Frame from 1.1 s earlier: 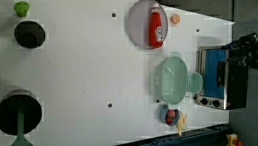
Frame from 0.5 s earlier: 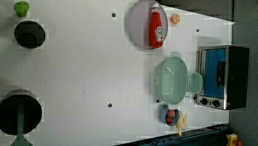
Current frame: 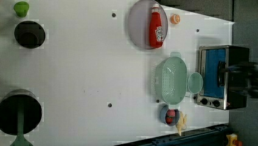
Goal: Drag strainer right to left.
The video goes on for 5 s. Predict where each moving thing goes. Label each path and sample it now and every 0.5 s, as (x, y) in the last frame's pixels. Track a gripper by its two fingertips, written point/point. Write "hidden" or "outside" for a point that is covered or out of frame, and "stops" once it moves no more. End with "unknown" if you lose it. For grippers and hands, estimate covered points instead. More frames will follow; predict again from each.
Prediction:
green oval strainer: (170, 81) (170, 81) (170, 81) (170, 81) (167, 79) (163, 78) (150, 78) (139, 78) (129, 77) (120, 76) (110, 77)
black robot gripper: (221, 70)/(231, 90) (181, 71)/(189, 88) (172, 70)/(176, 86) (165, 70)/(165, 86) (160, 70)/(160, 86) (155, 70)/(156, 86) (142, 71)/(144, 87) (129, 71)/(131, 88) (119, 70)/(121, 87) (109, 69)/(111, 86) (100, 69)/(102, 86)

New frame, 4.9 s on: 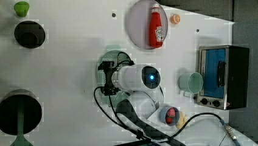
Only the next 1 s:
green oval strainer: (113, 76) (102, 79) (103, 79)
black robot gripper: (102, 69)/(104, 86) (94, 69)/(96, 87) (88, 70)/(91, 90)

